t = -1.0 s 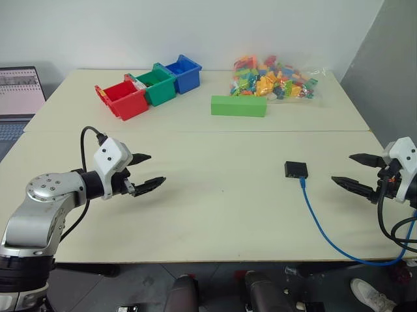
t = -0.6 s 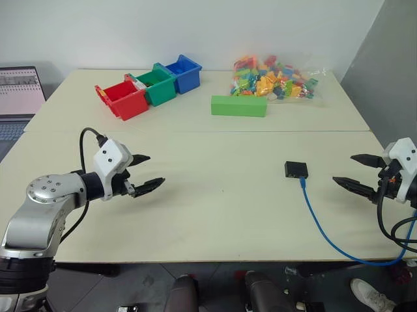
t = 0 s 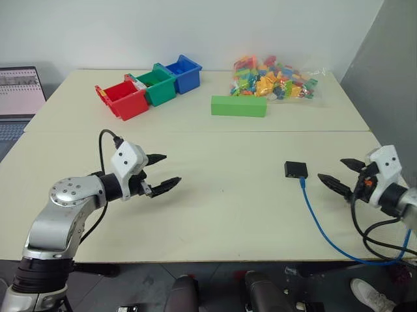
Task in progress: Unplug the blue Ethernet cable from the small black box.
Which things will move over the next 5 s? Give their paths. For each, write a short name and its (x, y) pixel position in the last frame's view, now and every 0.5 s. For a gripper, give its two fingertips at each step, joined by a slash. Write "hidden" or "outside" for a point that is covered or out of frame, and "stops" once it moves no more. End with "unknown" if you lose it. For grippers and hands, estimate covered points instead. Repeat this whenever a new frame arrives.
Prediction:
small black box: (296, 170) (296, 170) (294, 170) (273, 165) (220, 176) (210, 177) (209, 175) (203, 187) stops
blue Ethernet cable: (349, 256) (349, 256) (349, 256) (345, 242) (319, 202) (309, 198) (308, 198) (306, 200) stops
left gripper: (167, 156)/(182, 178) (196, 183)/(199, 213) (199, 179)/(202, 208) (199, 168)/(207, 192) (203, 169)/(207, 185) (214, 171)/(216, 181) (213, 172)/(214, 178) (207, 185)/(208, 190) (207, 186)/(208, 191) stops
right gripper: (339, 160)/(317, 174) (313, 185)/(290, 189) (304, 181)/(296, 184) (290, 170)/(285, 174) (235, 162)/(236, 169) (224, 162)/(225, 170) (225, 161)/(225, 168) (227, 156)/(228, 179) (223, 164)/(223, 183) (218, 171)/(217, 187) (217, 176)/(215, 189)

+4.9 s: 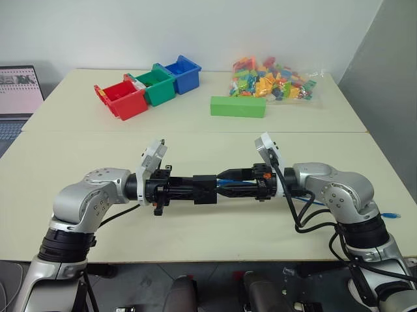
small black box: (205, 189) (205, 190) (205, 190) (205, 191) (205, 191) (205, 191) (204, 190) (194, 176) (185, 162) (174, 150) (161, 145)
blue Ethernet cable: (308, 201) (308, 202) (308, 202) (308, 202) (308, 202) (308, 202) (310, 201) (323, 195) (336, 189) (341, 187) (341, 187)
left gripper: (208, 187)/(210, 193) (208, 188)/(209, 193) (208, 188)/(208, 193) (208, 189)/(209, 194) (208, 189)/(209, 194) (209, 189)/(209, 195) (207, 188)/(208, 193) (197, 174)/(199, 178) (187, 160)/(189, 163) (175, 148)/(180, 151) (159, 143)/(170, 148)
right gripper: (216, 175)/(214, 190) (218, 178)/(217, 186) (218, 180)/(218, 185) (217, 176)/(216, 187) (218, 177)/(217, 191) (219, 179)/(217, 192) (223, 181)/(222, 186) (237, 164)/(239, 172) (251, 148)/(256, 157) (247, 138)/(258, 142) (235, 139)/(229, 156)

